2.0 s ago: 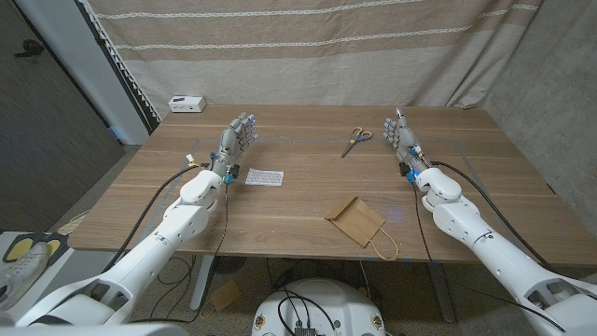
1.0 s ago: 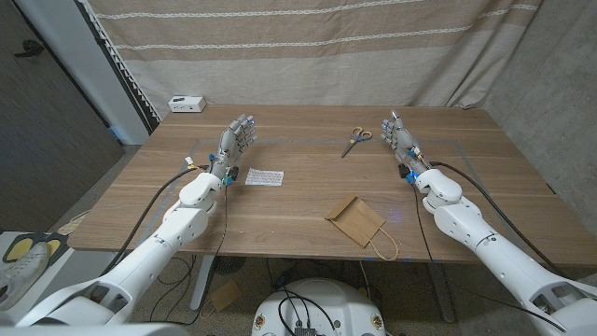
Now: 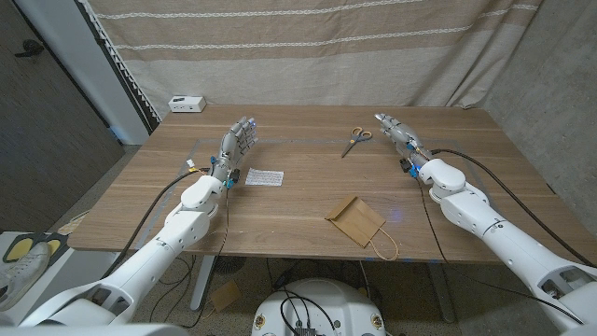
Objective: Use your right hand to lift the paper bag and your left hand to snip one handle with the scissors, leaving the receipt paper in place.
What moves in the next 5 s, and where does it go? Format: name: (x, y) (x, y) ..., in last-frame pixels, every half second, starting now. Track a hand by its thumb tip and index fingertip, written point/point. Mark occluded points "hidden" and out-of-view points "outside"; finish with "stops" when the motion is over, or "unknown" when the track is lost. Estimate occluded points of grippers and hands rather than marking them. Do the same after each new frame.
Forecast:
right robot hand: (376, 115)/(381, 115) (373, 115)/(379, 113) (368, 116)/(377, 112) (365, 117)/(375, 110) (362, 120)/(372, 109) (359, 122)/(368, 108) (354, 125)/(362, 108) (351, 129)/(356, 108) (352, 132)/(352, 108) (348, 133)/(349, 106) (346, 134)/(343, 106)

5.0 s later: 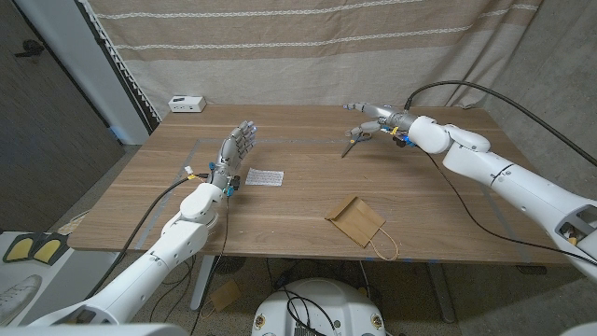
right robot hand: (346, 134)/(343, 106) (347, 136)/(341, 110) (348, 138)/(339, 113) (347, 138)/(337, 115) (349, 139)/(337, 118) (349, 141)/(337, 121) (350, 142)/(337, 124) (351, 142)/(337, 127) (352, 143)/(337, 128) stops

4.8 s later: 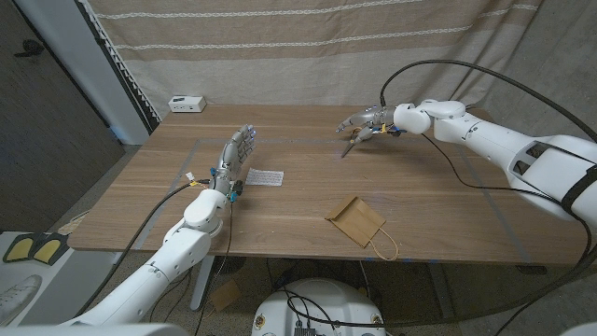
right robot hand: (352, 143)/(337, 131) (352, 143)/(339, 133) (354, 144)/(339, 137) stops

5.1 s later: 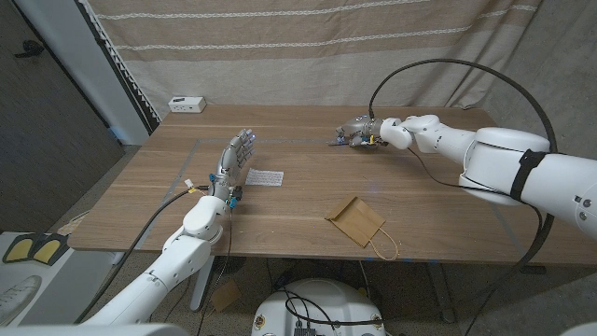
right robot hand: (350, 144)/(339, 141) (350, 143)/(339, 140) (351, 143)/(340, 139) (352, 144)/(340, 140) (353, 145)/(340, 141) (353, 147)/(340, 142) (352, 149)/(339, 144) (351, 146)/(338, 140) (351, 141)/(339, 132) (351, 135)/(340, 123) (351, 131)/(340, 117)

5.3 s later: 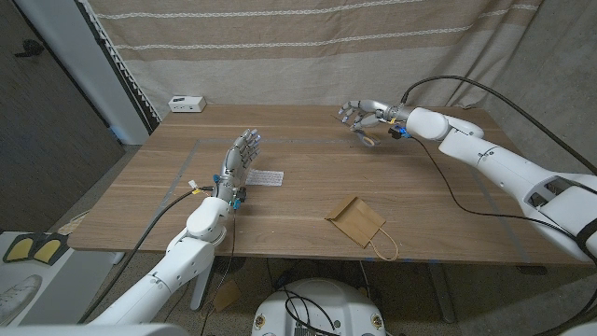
scissors with yellow and grey handles: (360, 133) (360, 129) (361, 126) (361, 123) (361, 119) stops
right robot hand: (351, 129)/(340, 114) (352, 124)/(342, 108) (353, 120)/(344, 104) (354, 116)/(347, 98) (355, 112)/(350, 93) (356, 109)/(353, 89) (358, 107)/(356, 87) (358, 105)/(357, 86) (359, 105)/(358, 87) stops

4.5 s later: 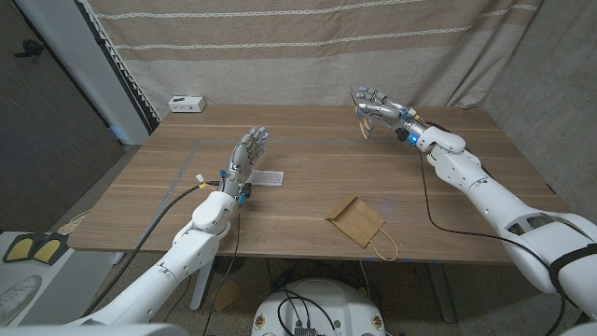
left robot hand: (255, 127)/(263, 129) (256, 126)/(264, 128) (257, 125)/(265, 128) (258, 124)/(266, 127) (261, 124)/(269, 127) (264, 124)/(273, 129) (270, 124)/(278, 131) (274, 119)/(282, 128) (278, 118)/(287, 124) (283, 120)/(292, 121) (286, 120)/(297, 119)

